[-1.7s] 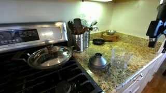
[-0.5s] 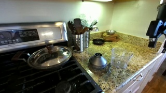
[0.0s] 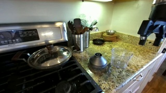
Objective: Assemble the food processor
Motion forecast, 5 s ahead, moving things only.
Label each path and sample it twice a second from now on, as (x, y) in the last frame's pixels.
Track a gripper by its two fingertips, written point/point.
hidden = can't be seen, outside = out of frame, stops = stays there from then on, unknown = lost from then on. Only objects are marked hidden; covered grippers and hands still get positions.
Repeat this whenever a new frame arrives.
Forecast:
gray chopper blade: (109, 68) (109, 68) (109, 68) (109, 68) (109, 68) (109, 68) (109, 68) (109, 68) (109, 68) (110, 63) (112, 54)
gripper: (155, 46)/(142, 45) (135, 46)/(124, 46) (125, 50)/(114, 52) (124, 50)/(113, 52) (116, 56)/(106, 58) (113, 61)/(105, 63) (113, 63)/(104, 65) (112, 65)/(105, 68) (110, 67)/(107, 68) (109, 65)/(105, 66) (110, 57)/(107, 57)

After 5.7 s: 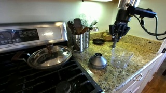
gray chopper blade: (115, 41) (118, 45) (121, 49) (122, 53) (121, 56) (120, 57) (119, 58) stops
gripper: (116, 42)/(113, 42) (121, 42)/(118, 42) (125, 48)/(121, 48) (123, 53)/(120, 53) (122, 55)/(119, 55) (122, 58)/(118, 57) (122, 57)/(115, 57) (124, 47)/(113, 47) (120, 40)/(109, 40) (109, 43)/(101, 43) (104, 49)/(95, 51)

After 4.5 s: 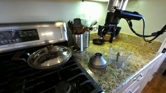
gray conical processor lid: (98, 61) (98, 61) (98, 61) (98, 61) (98, 61) (97, 59) (100, 55) (105, 50) (111, 44) (118, 45) (124, 48)
gripper: (110, 42)/(102, 43) (104, 49)/(95, 50) (102, 53)/(94, 55) (102, 54)/(94, 56) (101, 55)/(95, 56) (100, 54)/(94, 56) (100, 46)/(94, 47) (104, 36)/(98, 37) (113, 34)/(107, 35) (122, 39)/(115, 40) (128, 42)/(121, 43)

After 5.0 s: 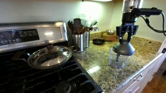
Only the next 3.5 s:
gray conical processor lid: (124, 48) (123, 49) (122, 49) (122, 49) (121, 49) (121, 49) stops
gripper: (128, 42)/(121, 43) (127, 43)/(120, 44) (126, 42)/(120, 43) (126, 42)/(119, 43) (125, 42)/(119, 43) (124, 44)/(118, 45) (125, 42)/(115, 43) (124, 38)/(113, 37)

